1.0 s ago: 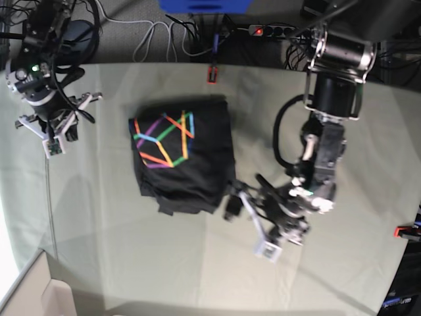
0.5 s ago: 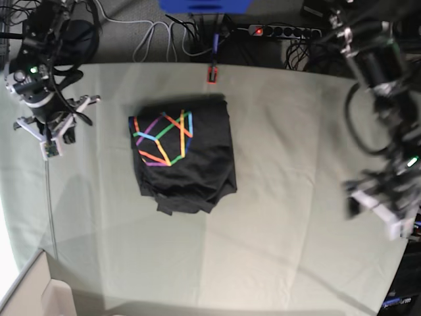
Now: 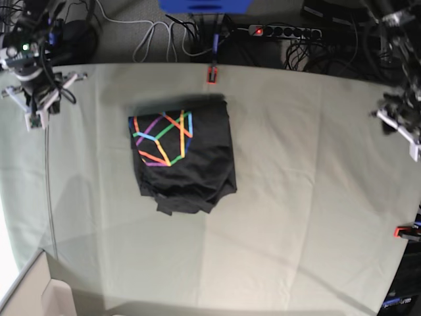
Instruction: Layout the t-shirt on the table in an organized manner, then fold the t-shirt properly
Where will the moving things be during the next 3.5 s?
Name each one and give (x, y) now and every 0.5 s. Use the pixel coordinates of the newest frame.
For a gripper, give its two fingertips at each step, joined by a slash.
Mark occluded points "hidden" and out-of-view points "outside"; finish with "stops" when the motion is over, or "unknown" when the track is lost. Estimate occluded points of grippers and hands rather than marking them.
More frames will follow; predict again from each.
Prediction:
black t-shirt with colorful print: (184, 155) (184, 155) (184, 155) (186, 155) (197, 152) stops
robot's left gripper: (405, 129)/(385, 130) (388, 84)/(388, 84) (352, 25)/(352, 25) (327, 19)/(327, 19) (331, 18)/(331, 18) (326, 33)/(325, 33) (290, 30)/(290, 30) (302, 27)/(302, 27)
robot's right gripper: (57, 109)/(56, 109) (63, 63)/(62, 63) (82, 95)/(81, 95) (131, 121)/(130, 121) (181, 113)/(180, 114) (88, 93)/(87, 93) (108, 24)/(107, 24) (141, 1)/(140, 1)

